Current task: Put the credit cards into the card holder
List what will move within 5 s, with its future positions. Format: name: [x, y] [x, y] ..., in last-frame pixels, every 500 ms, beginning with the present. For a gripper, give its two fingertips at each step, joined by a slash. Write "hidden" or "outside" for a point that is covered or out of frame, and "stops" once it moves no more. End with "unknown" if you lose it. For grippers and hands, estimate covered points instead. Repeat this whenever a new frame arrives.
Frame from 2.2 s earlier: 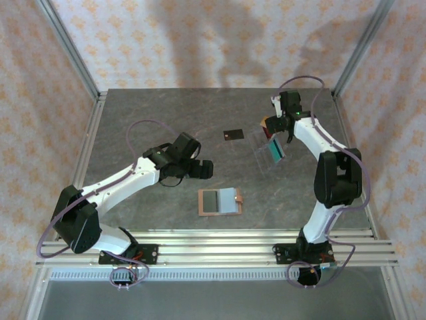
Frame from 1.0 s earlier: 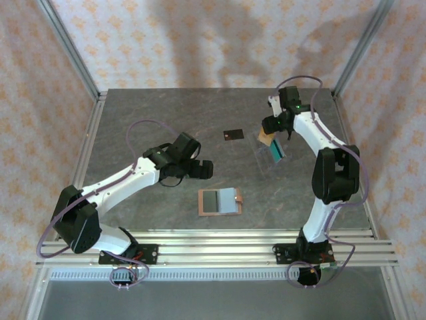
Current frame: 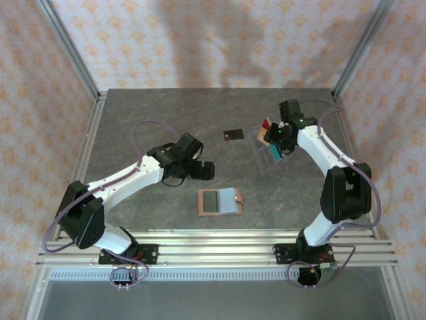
orange credit card: [265, 137] [265, 137] hidden hidden hidden hidden [255, 151] [242, 178] [236, 169] [233, 153] [230, 153]
robot's left gripper: [187, 172]/[210, 173] [188, 172]/[210, 173] [188, 171]/[210, 172] [187, 170]/[210, 171] [187, 170]/[210, 171] [189, 165]/[212, 166] [202, 164]/[219, 161] [200, 189]/[216, 188] [214, 176]/[224, 170] [225, 161]/[230, 155] [227, 153]/[229, 150]
robot's right gripper: [268, 139]/[275, 143] [268, 138]/[274, 140] [269, 139]/[274, 141] [268, 138]/[272, 139] [267, 138]/[267, 138] [268, 135]/[268, 135] [260, 159]/[260, 159] [250, 188]/[250, 188] [245, 173]/[245, 173] [242, 162]/[242, 162] [241, 160]/[241, 160]

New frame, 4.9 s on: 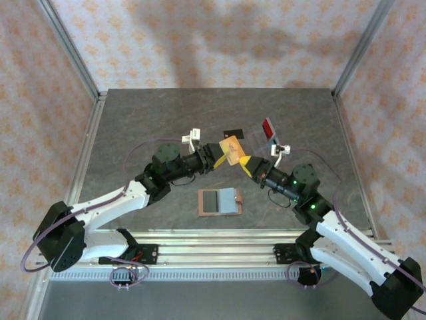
orange credit card: [232, 150] [222, 167] [211, 185] [205, 199] [213, 201] [216, 201] [218, 200] [219, 199] stops
robot's left gripper: [227, 154]/[229, 150] [226, 147]/[226, 147] [217, 160]/[217, 160] [204, 197]/[204, 197] [213, 197]/[213, 197] [216, 197]/[216, 197] [216, 196]/[216, 196] [219, 194]/[219, 194] stops
robot's right gripper: [241, 160]/[241, 160] [238, 162]/[238, 162] [237, 168]/[242, 175] [233, 191]/[242, 195] [232, 198]/[236, 200] [233, 199]/[237, 201] [236, 198]/[239, 199] stops

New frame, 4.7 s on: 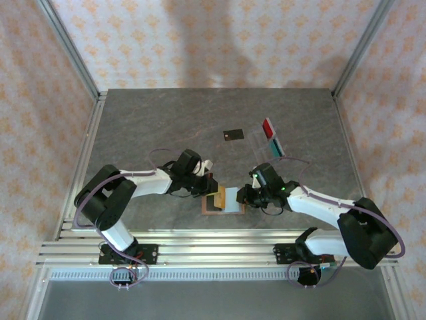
brown leather card holder: [223, 201] [223, 201] [224, 201] [225, 201] [225, 201] [227, 200] [229, 199] stops
robot's right gripper: [237, 199]/[241, 200] [238, 200]/[242, 201] [238, 201]/[242, 202] [238, 201]/[242, 202] [238, 198]/[244, 200] [235, 197]/[241, 199] [235, 197]/[241, 199] [242, 194]/[249, 197] stops

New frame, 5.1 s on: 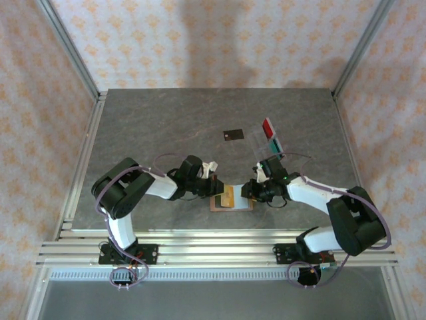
brown leather card holder: [232, 198] [232, 198] [232, 198] [232, 197] [232, 197] [227, 196] [223, 195] stops
robot's left gripper: [227, 191]/[227, 191] [229, 192]/[229, 192] [230, 191]/[230, 191] [231, 189]/[231, 189] [231, 190]/[235, 188] [226, 186]/[237, 183] [216, 182]/[231, 180] [206, 179]/[210, 178] [205, 188]/[208, 187] stops
robot's right gripper: [242, 195]/[247, 196] [242, 195]/[247, 196] [243, 194]/[248, 195] [243, 194]/[249, 195] [245, 190]/[255, 192] [246, 183]/[256, 185] [246, 180]/[256, 183] [231, 182]/[253, 186] [219, 183]/[242, 183] [219, 185]/[242, 183] [224, 187]/[247, 184]

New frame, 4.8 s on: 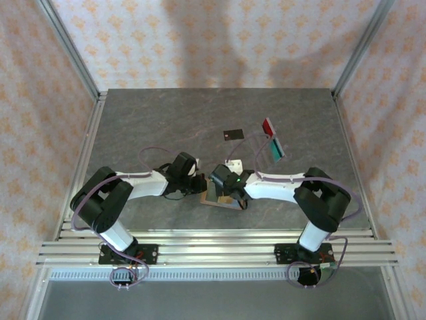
robot's left gripper: [206, 187]/[206, 187] [206, 187]/[206, 187] [206, 187]/[206, 187] [206, 187]/[206, 187] [203, 187]/[204, 187] [198, 186]/[202, 186] [194, 190]/[199, 189] [194, 192]/[198, 191] stops
robot's right gripper: [224, 186]/[246, 184] [221, 186]/[244, 183] [225, 190]/[247, 187] [231, 191]/[254, 188] [225, 189]/[246, 189] [227, 202]/[239, 204] [225, 202]/[235, 205] [224, 201]/[234, 204] [228, 200]/[239, 203] [229, 201]/[236, 203] [228, 198]/[233, 199]

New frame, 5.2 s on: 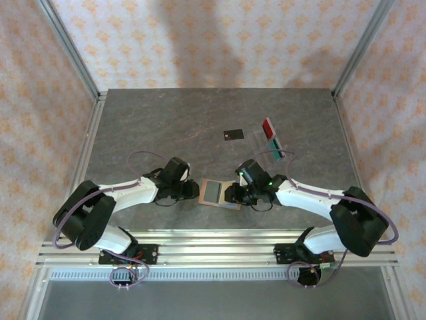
orange credit card: [227, 191] hidden hidden [208, 191] [208, 191] [208, 191] [207, 191] [198, 192] hidden hidden hidden
brown leather card holder: [221, 194] [221, 194] [221, 194] [221, 194] [221, 194] [221, 194] [219, 194] [212, 193] stops
robot's left gripper: [194, 193]/[198, 193] [196, 191]/[201, 190] [198, 188]/[206, 186] [206, 183]/[211, 182] [202, 185]/[207, 184] [193, 185]/[200, 184] [192, 192]/[202, 190] [193, 192]/[199, 190] [198, 187]/[202, 186] [211, 184]/[217, 183] [211, 186]/[217, 185]
robot's right gripper: [226, 198]/[232, 199] [216, 195]/[223, 196] [213, 192]/[222, 193] [213, 191]/[220, 192] [228, 191]/[237, 192] [242, 197]/[252, 197] [239, 198]/[247, 195] [230, 195]/[233, 193] [226, 193]/[229, 192] [224, 193]/[228, 191] [232, 188]/[238, 187]

